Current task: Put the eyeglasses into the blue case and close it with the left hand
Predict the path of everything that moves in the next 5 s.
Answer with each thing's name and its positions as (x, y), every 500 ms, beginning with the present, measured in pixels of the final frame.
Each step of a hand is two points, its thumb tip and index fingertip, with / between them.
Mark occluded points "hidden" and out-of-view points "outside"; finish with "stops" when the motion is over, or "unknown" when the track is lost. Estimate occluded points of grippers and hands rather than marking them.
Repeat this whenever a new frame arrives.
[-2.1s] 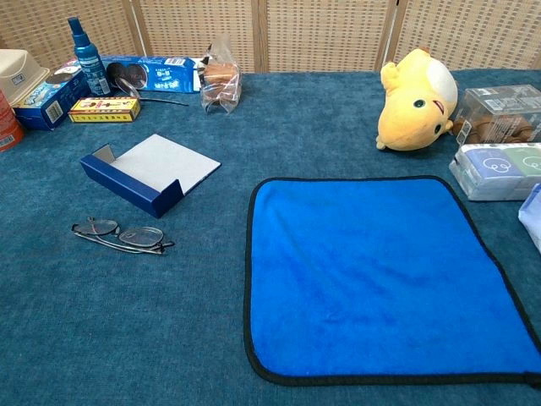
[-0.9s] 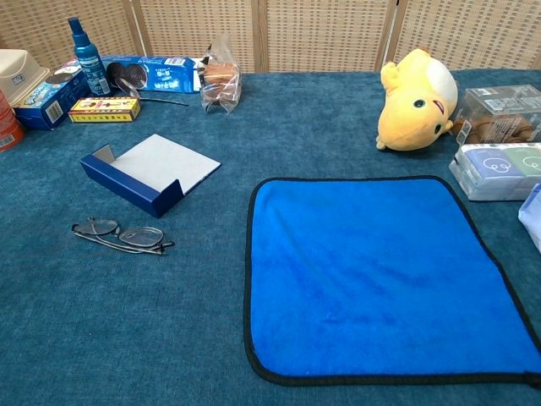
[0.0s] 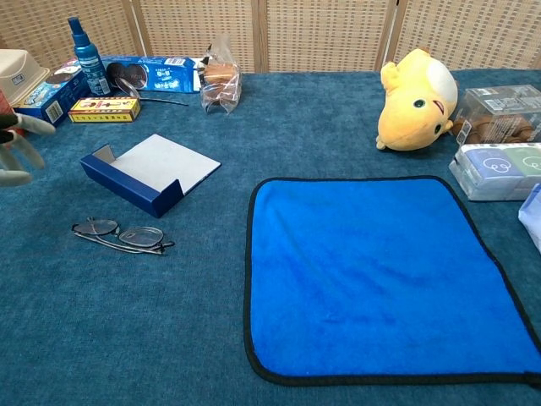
blue glasses case: (150, 173) (157, 173) (169, 171) (176, 167) (176, 167) (170, 168) (144, 172) (123, 174) (123, 174) (128, 175) (139, 180)
left robot hand: (30, 178)/(54, 130) (83, 169)/(98, 128) (121, 151)/(131, 110) (153, 131)/(164, 88) (163, 175)/(183, 126) (152, 193)/(175, 144) (104, 184)/(128, 136) (65, 157)/(83, 112) (64, 139)/(74, 97) (110, 153)/(118, 113) (149, 150)/(158, 109)

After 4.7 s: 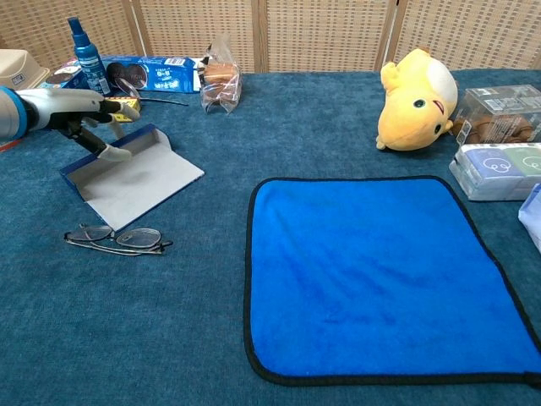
blue glasses case: (131, 176) (144, 182) (153, 187) stops
thin-framed eyeglasses: (117, 239) (116, 240) (115, 240) (115, 240) (115, 240) (115, 240) (113, 241) (112, 243) (111, 245) (111, 246) (108, 252)
left robot hand: (130, 155)/(138, 116) (158, 147)/(169, 106) (168, 149)/(182, 105) (130, 182)/(152, 138) (113, 241)/(139, 204) (116, 252)/(141, 220) (115, 248)/(137, 226) (112, 249)/(135, 230) (108, 252)/(132, 233) (100, 253)/(124, 234) (105, 255)/(119, 248)

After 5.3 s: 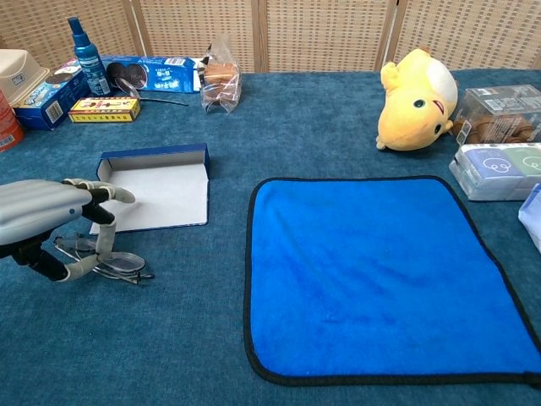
thin-framed eyeglasses: (101, 260) (117, 221) (135, 215) (135, 215) (135, 215) (135, 215) (146, 197) (150, 186) (151, 183) stops
left robot hand: (97, 259)/(102, 258) (116, 206)/(119, 204) (137, 178)/(147, 168) (137, 184)/(161, 151) (115, 216)/(148, 157) (129, 214)/(162, 158) (143, 191)/(173, 140) (148, 179)/(174, 130) (155, 163)/(178, 116) (142, 184)/(169, 136) (148, 179)/(172, 133)

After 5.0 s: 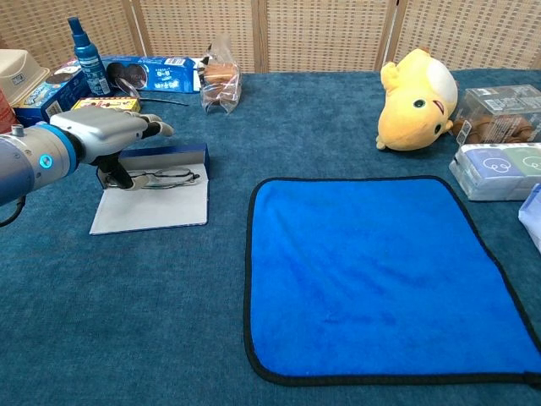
blue glasses case: (153, 187) (153, 187) (153, 187) (153, 188) (154, 192) (157, 203) (157, 209) (149, 229) (131, 251) (127, 265) (126, 279)
thin-framed eyeglasses: (152, 179) (157, 174) (158, 172) (157, 171) (157, 174) (158, 184) (162, 189) (160, 204) (138, 224) (135, 235) (142, 246)
left robot hand: (148, 178)/(172, 133) (156, 172)/(178, 125) (157, 173)/(177, 125) (160, 183)/(181, 133) (167, 196)/(187, 144) (172, 199)/(194, 150) (197, 201)/(220, 153) (197, 219)/(226, 168) (165, 238)/(198, 182) (158, 252)/(194, 191) (171, 267)/(209, 203)

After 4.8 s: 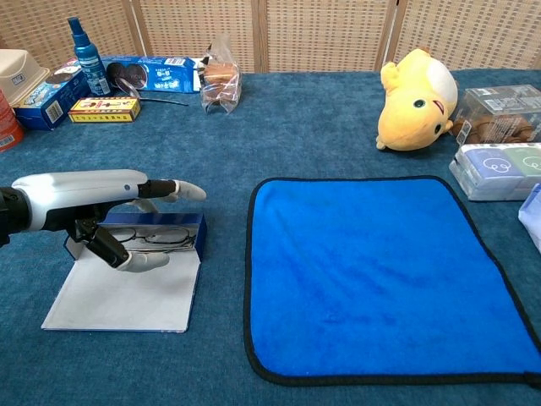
blue glasses case: (128, 271) (123, 289) (97, 320) (89, 335) (83, 348) (79, 351) stops
thin-framed eyeglasses: (142, 239) (142, 255) (116, 278) (105, 290) (99, 314) (90, 324) (83, 329) stops
left robot hand: (168, 259)/(205, 196) (173, 277)/(213, 210) (139, 306)/(184, 232) (126, 319)/(173, 241) (119, 349)/(172, 261) (108, 361)/(162, 270) (97, 366)/(152, 272) (66, 320)/(114, 221) (17, 338)/(33, 244) outside outside

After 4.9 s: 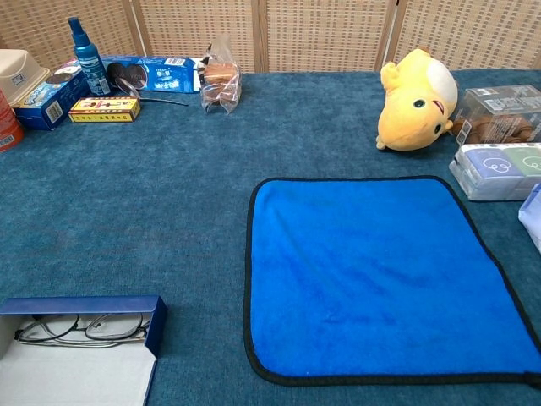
blue glasses case: (76, 353) (76, 353) (76, 353) (76, 353) (76, 353) (83, 349) (87, 346) (87, 345) (87, 344) (87, 337) (86, 327)
thin-framed eyeglasses: (82, 330) (82, 330) (82, 330) (82, 330) (82, 330) (91, 323) (96, 319) stops
left robot hand: outside outside outside outside (28, 366)/(20, 338) (32, 346)/(23, 318) (32, 319)/(20, 285) (21, 333)/(23, 267) (6, 350)/(28, 266) (0, 353)/(29, 265) (0, 335)/(21, 246)

